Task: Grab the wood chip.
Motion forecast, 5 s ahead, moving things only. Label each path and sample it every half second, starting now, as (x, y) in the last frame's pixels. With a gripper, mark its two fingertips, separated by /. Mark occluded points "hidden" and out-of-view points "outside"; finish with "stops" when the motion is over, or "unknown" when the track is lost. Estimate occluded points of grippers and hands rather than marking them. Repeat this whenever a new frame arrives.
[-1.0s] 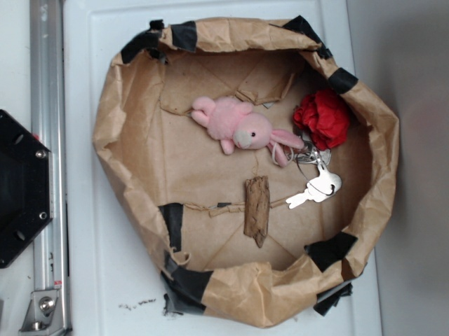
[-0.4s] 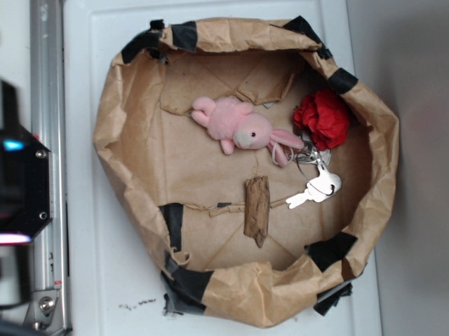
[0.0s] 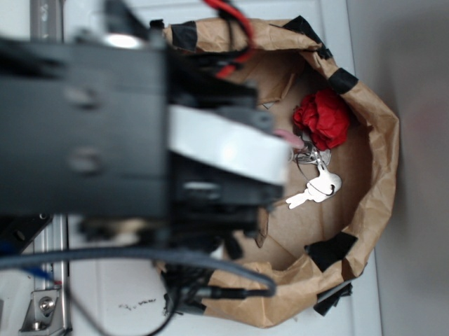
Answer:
red crumpled paper: (322, 118) (322, 118) (322, 118) (322, 118) (322, 118) (321, 118) (320, 116) (319, 113) (318, 110) stops
silver keys with keychain: (315, 172) (315, 172) (315, 172) (315, 172) (314, 170) (313, 168) (313, 165) (313, 160) (312, 155) stops
black robot gripper: (228, 116)/(228, 207) (231, 129)/(229, 209) (233, 142)/(230, 211) (236, 155)/(231, 213) (249, 158)/(240, 213) (264, 158)/(250, 213) (275, 159)/(260, 214) (281, 162)/(268, 217) (286, 165)/(275, 219) (275, 167)/(266, 222) (273, 169)/(264, 224)

